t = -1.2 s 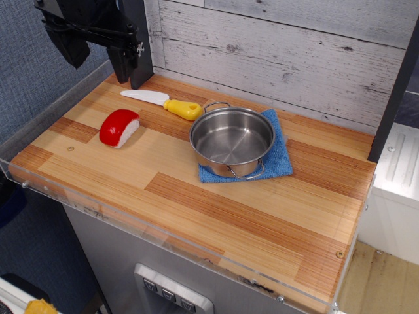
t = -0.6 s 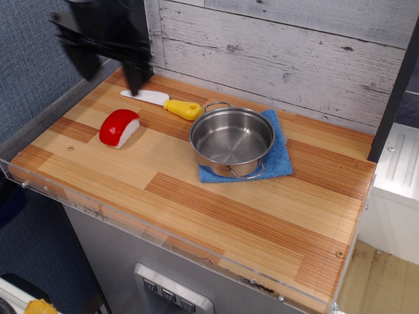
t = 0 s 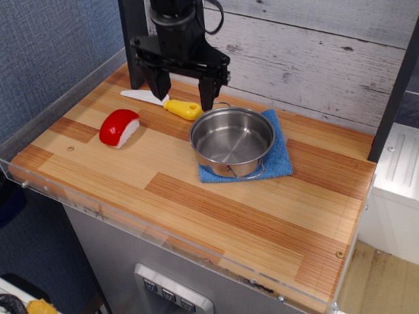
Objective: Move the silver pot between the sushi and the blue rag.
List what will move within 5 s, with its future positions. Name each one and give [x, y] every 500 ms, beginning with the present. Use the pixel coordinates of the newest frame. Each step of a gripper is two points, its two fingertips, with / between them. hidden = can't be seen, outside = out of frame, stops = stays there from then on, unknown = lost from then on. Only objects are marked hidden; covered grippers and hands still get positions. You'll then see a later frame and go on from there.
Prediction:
silver pot: [232, 141] [232, 141] [232, 141] [236, 143] [239, 145] [242, 144] [228, 134] [183, 122] [138, 138] [138, 156] [144, 160]
blue rag: [243, 148] [243, 148] [243, 148] [245, 149] [248, 150] [251, 153] stops
black robot gripper: [161, 99]/[207, 111] [179, 127]/[226, 133] [177, 139]/[223, 146] [184, 143]/[215, 147] [191, 147]/[207, 149] [196, 140]/[206, 142] [180, 125]/[189, 127] [132, 113]/[142, 116] [89, 127]/[99, 130] [90, 145]/[100, 148] [97, 154]/[107, 156]

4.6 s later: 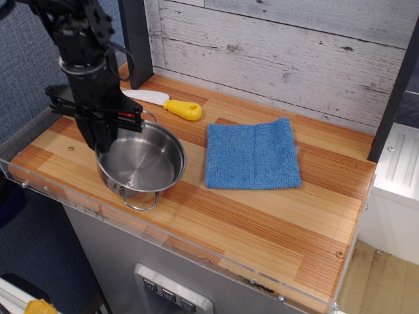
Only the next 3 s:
silver pot: [141, 160] [145, 160] [148, 160] [147, 164] [143, 169] stops
black robot gripper: [94, 150]/[103, 152] [98, 155]/[108, 157] [102, 160]/[112, 162] [95, 166]/[118, 170] [79, 172]/[124, 179] [90, 127]/[134, 140] [95, 78]/[138, 96]

